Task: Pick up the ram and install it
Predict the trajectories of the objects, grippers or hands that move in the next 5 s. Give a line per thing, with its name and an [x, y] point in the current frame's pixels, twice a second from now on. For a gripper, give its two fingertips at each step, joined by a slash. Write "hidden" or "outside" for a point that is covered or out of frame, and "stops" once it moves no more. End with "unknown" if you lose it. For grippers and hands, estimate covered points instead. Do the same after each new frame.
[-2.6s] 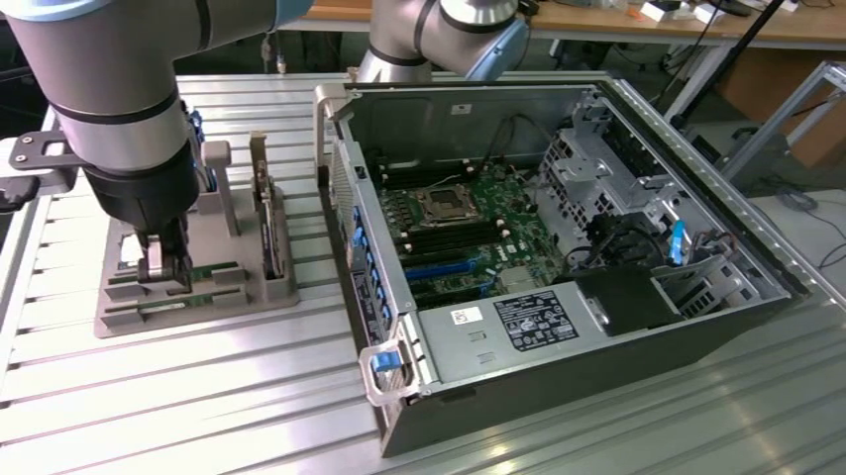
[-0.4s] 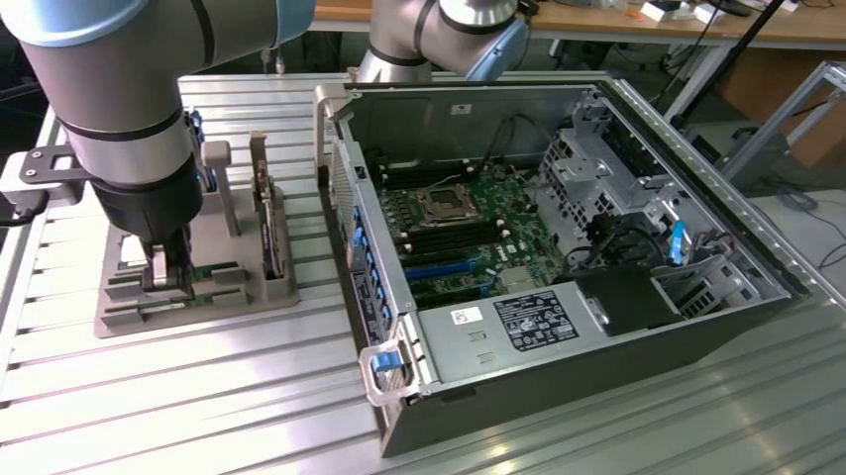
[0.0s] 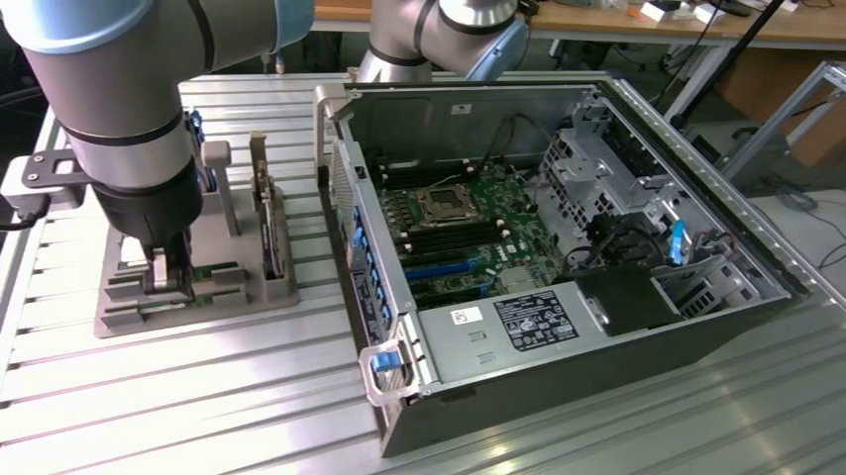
gripper: [185, 277]/[184, 298] [184, 280]/[183, 300] [184, 281]/[183, 302] [184, 283]/[183, 303] [184, 285]/[183, 305] [181, 287]/[181, 307] [181, 288]/[181, 308] [181, 288]/[181, 308] [181, 297]/[181, 299] stops

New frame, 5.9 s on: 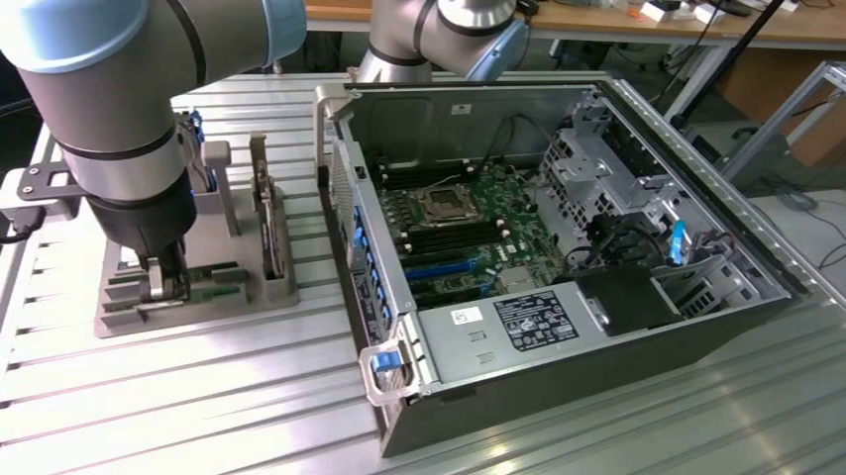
green RAM stick: [172, 298] [170, 294] [168, 290] [165, 285] [162, 279] [159, 274] [155, 268] [152, 262] [147, 254] [144, 247] [138, 239]
gripper: [179, 293]/[179, 295] [178, 289]/[177, 291] [175, 284]/[175, 285] [173, 279]/[173, 281] [170, 273]/[170, 275] [167, 267]/[167, 269] [164, 261]/[164, 262] [160, 252]/[160, 254] [157, 246]/[157, 248] [154, 239]/[154, 241] [148, 228]/[148, 229]

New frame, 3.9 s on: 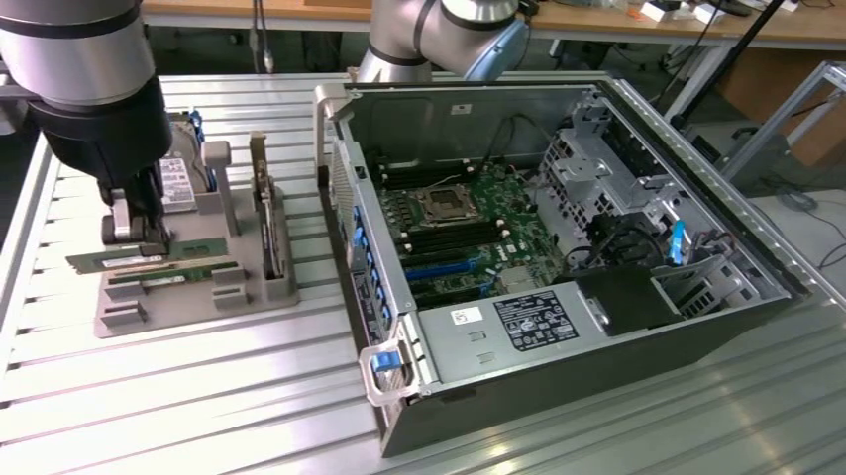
green RAM stick: [148, 256] [144, 248] [139, 240] [133, 232] [127, 220] [120, 207] [114, 195] [105, 181] [97, 167] [89, 153] [80, 136]
gripper: [158, 247]/[158, 249] [154, 240]/[154, 242] [149, 229]/[149, 231] [146, 222]/[146, 224] [142, 214]/[142, 215] [134, 197]/[134, 199] [128, 184]/[128, 186] [122, 172]/[122, 173] [115, 156]/[115, 158] [107, 138]/[106, 140] [99, 121]/[98, 123]

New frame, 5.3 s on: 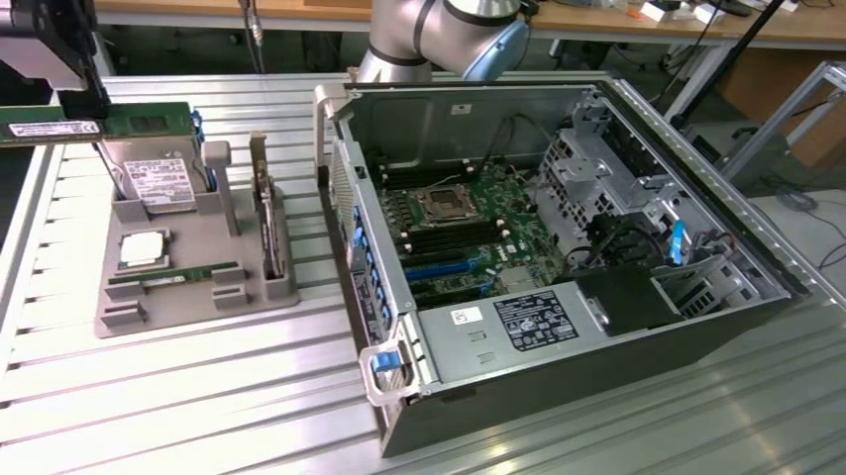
green RAM stick: [74, 125] [65, 103] [55, 79] [48, 60] [40, 40] [33, 21] [25, 5] [20, 1] [30, 4] [64, 11] [91, 20]
gripper: [93, 109]/[93, 111] [80, 83]/[80, 84] [70, 61]/[70, 63] [61, 41]/[60, 43] [47, 13]/[46, 14] outside outside outside outside outside [108, 5]/[108, 6]

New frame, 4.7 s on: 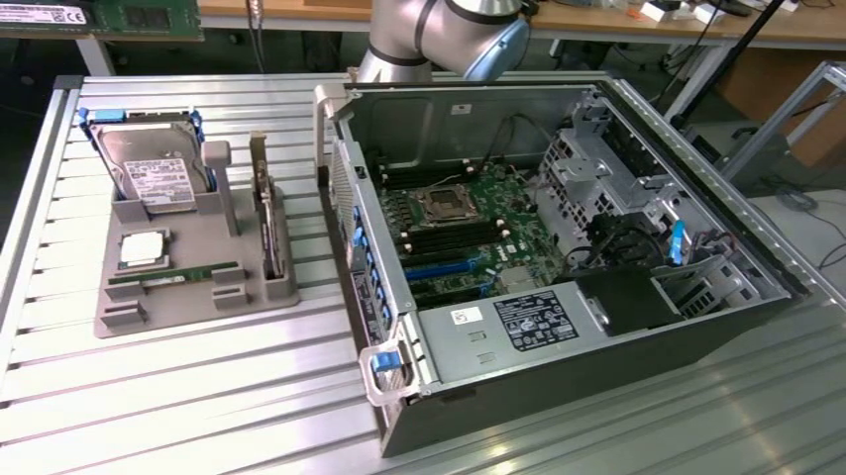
green RAM stick: [73, 13] [102, 24] [130, 35] [156, 47] [181, 58] [207, 70] [234, 80] [263, 90] [284, 96] [307, 101] [332, 104]
gripper: outside [123, 11]/[123, 12] [150, 19]/[150, 21] [185, 34]/[185, 36] [205, 47]/[205, 48] [229, 60]/[229, 62] [253, 70]/[253, 72] [280, 78]/[280, 80] [303, 86]/[304, 87] [319, 89]/[320, 91] [348, 93]/[348, 94]

